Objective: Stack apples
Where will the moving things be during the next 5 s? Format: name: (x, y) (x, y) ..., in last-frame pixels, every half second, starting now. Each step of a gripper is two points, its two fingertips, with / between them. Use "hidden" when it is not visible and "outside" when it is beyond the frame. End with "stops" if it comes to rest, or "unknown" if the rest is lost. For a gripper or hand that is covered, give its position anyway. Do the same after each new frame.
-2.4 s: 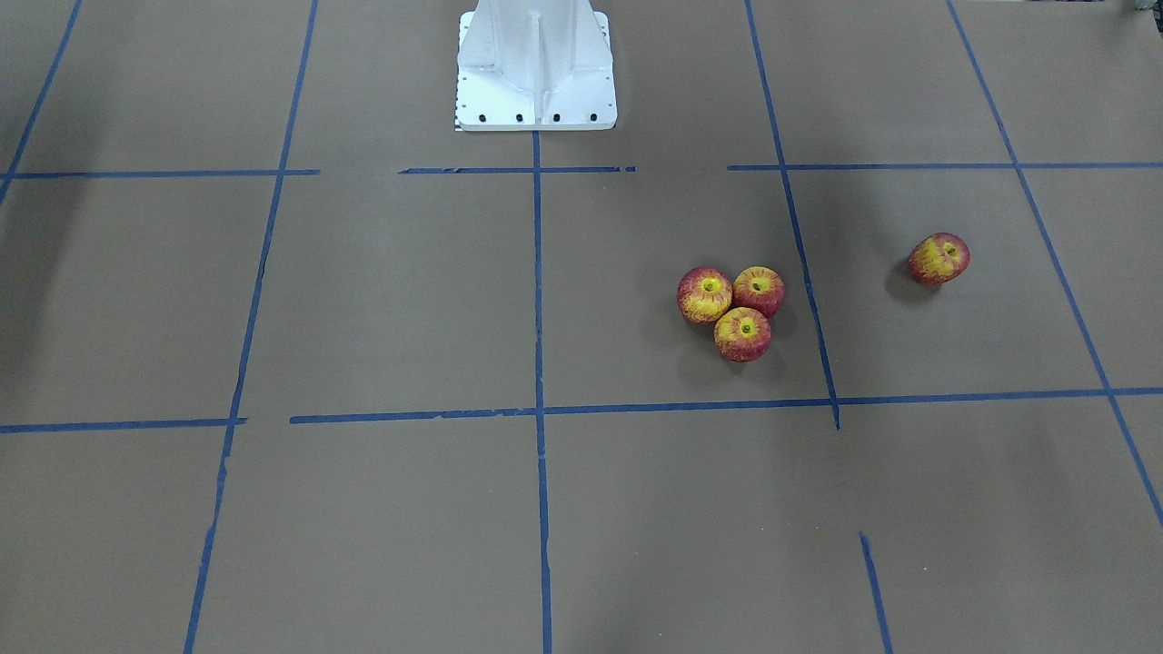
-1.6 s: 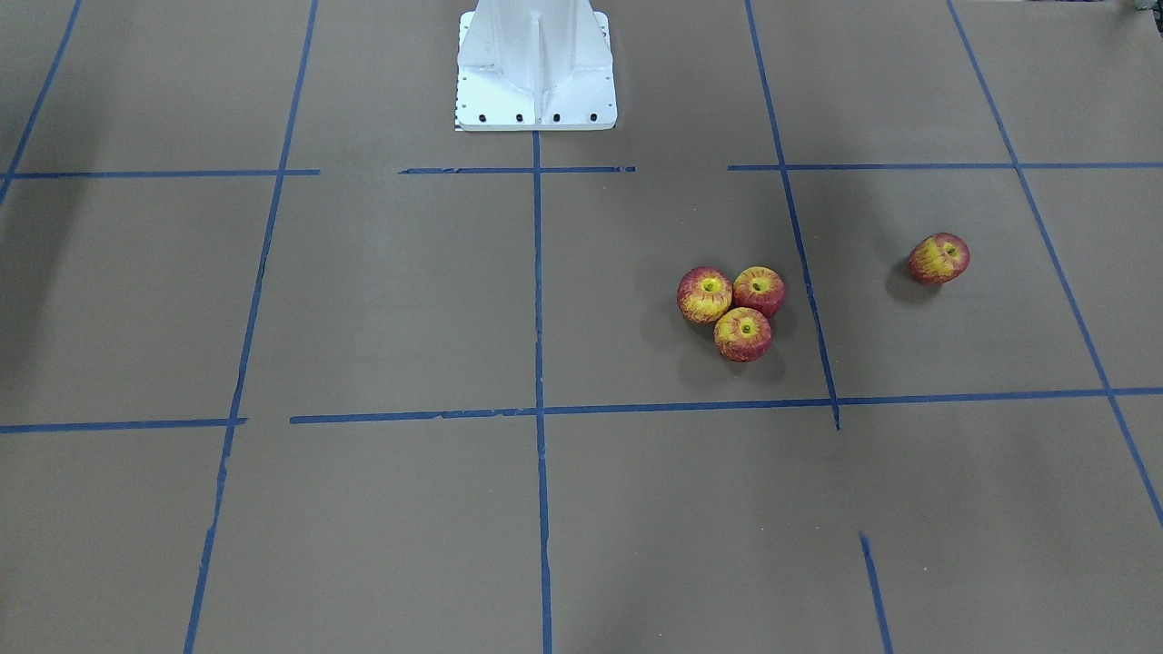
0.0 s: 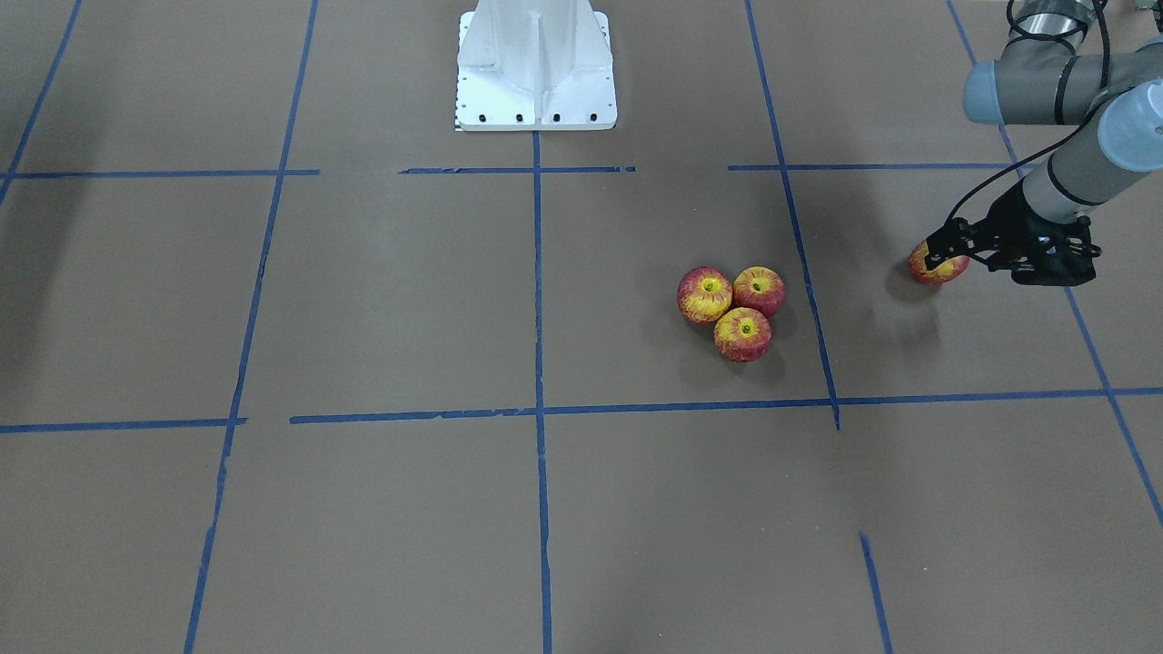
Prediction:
red-yellow apple: (939, 258) (939, 258) (938, 258) (927, 260) (870, 270) (813, 281) (779, 283) (761, 280) (754, 280) stops
robot's left gripper: (984, 268)/(927, 266) (975, 266)/(918, 264) (962, 264)/(906, 261) (946, 263)/(904, 261) (888, 261)/(847, 253) (812, 290)/(765, 286) (775, 293)/(727, 290) (770, 291)/(723, 289) (765, 290)/(718, 287) stops

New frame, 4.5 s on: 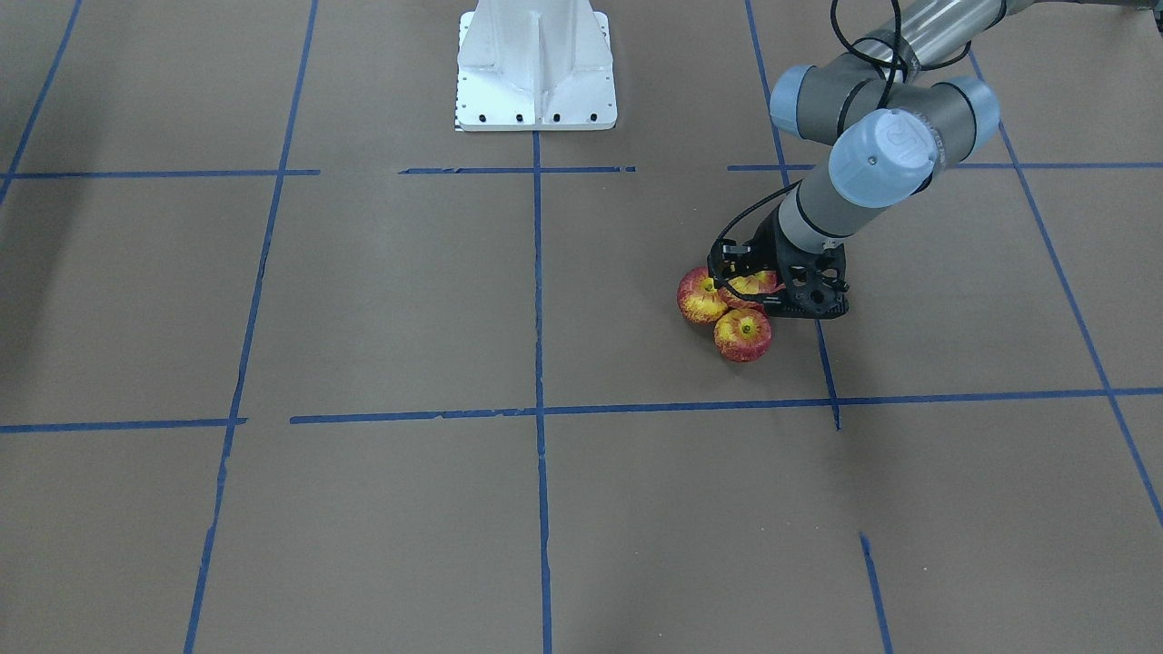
robot's left gripper: (761, 288)/(715, 285) (760, 288)/(713, 286) (763, 298)/(715, 295) (763, 298)/(716, 296) (762, 297)/(715, 295) (758, 294)/(712, 291) (760, 289)/(709, 286) (781, 275)/(717, 272) (885, 269)/(813, 264) (1101, 263)/(1025, 257) outside

